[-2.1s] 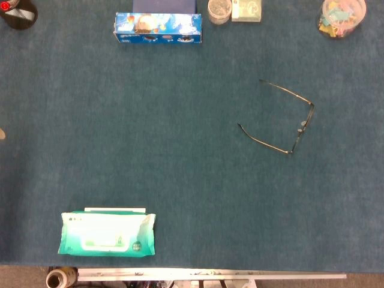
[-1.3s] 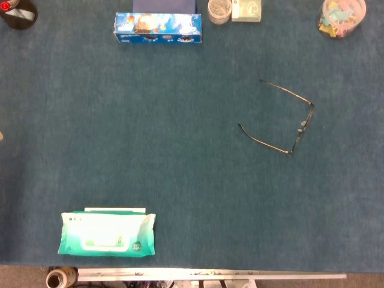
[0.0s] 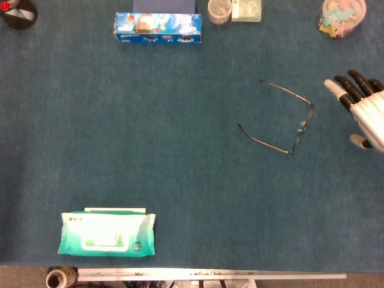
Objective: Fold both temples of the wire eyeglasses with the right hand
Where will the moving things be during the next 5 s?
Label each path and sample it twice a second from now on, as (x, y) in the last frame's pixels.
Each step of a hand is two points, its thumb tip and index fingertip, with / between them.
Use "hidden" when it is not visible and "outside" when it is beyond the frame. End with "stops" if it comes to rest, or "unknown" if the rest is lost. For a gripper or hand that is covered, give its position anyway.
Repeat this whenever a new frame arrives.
wire eyeglasses: (287, 121) (287, 121) (287, 121) (288, 121) (312, 133) (326, 141) (325, 139) (324, 136) stops
right robot hand: (352, 137)/(326, 82) (336, 137)/(308, 96) (322, 136)/(295, 110) (320, 134)/(298, 116) (330, 140)/(311, 126) (335, 144)/(315, 131) (325, 151)/(301, 134) (310, 160)/(282, 140) (307, 163)/(276, 141) (314, 153)/(285, 132) (321, 140)/(297, 120)

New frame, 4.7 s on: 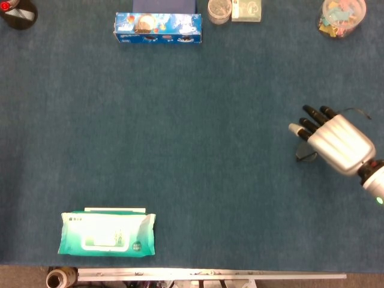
right robot hand: (318, 148)/(290, 127) (323, 136)/(301, 116) (326, 134)/(306, 115) (323, 133)/(302, 114) (322, 134)/(298, 113) (320, 136)/(292, 112) (318, 137)/(286, 109) (320, 132)/(285, 100) (320, 133)/(283, 101) (323, 130)/(283, 93) (354, 110)/(318, 61)

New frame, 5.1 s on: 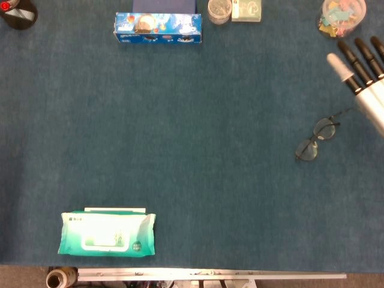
right robot hand: (362, 106)/(329, 56) (373, 98)/(349, 53) (377, 98)/(355, 55) (368, 101)/(347, 60) (353, 111)/(330, 71) (343, 117)/(319, 79) (346, 121)/(322, 83) (341, 129)/(314, 92) (327, 136)/(298, 102) (344, 122)/(318, 84) (358, 110)/(336, 69)

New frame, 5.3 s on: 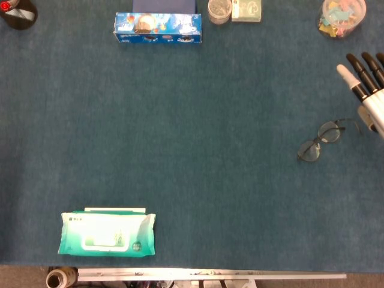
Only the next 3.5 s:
right robot hand: (359, 109)/(338, 67) (357, 115)/(335, 74) (342, 122)/(318, 84) (334, 133)/(309, 97) (331, 140)/(305, 105) (328, 143)/(301, 109) (359, 128)/(346, 87) outside

